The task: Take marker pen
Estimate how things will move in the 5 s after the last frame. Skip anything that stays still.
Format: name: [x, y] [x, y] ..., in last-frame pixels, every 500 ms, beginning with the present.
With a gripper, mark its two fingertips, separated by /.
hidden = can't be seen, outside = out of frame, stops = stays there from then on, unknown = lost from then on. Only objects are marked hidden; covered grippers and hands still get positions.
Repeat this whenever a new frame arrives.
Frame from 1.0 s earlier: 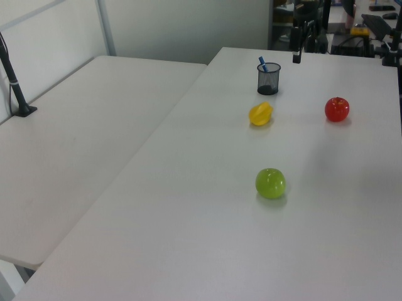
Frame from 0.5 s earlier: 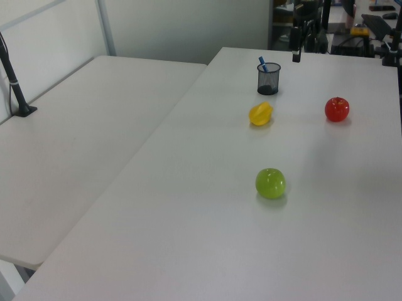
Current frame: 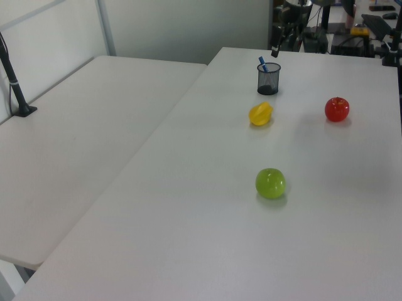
blue and white marker pen: [266, 74] [266, 74] [266, 74] [266, 74] [268, 74] [269, 73] [266, 58] [259, 40] [256, 52] [259, 69] [270, 94]
gripper: [289, 47]/[274, 56] [277, 50]/[261, 57] [273, 47]/[257, 53] [269, 53]/[257, 58] [265, 56]/[260, 58] [264, 55]/[261, 56] [260, 39]/[258, 40] [255, 20]/[252, 21] [249, 32]/[246, 33] [247, 51]/[244, 52] [253, 79]/[251, 81]

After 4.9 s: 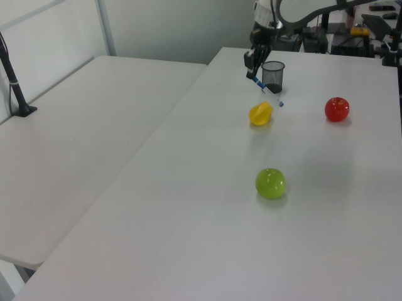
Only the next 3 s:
blue and white marker pen: [268, 92] [285, 114] [293, 133] [295, 143] [291, 149] stops
gripper: [252, 76]/[249, 77] [264, 105]/[262, 107] [269, 128]/[268, 130] [271, 139]/[271, 142] [269, 143]/[268, 147] [267, 129]/[262, 143] [279, 87]/[269, 100]

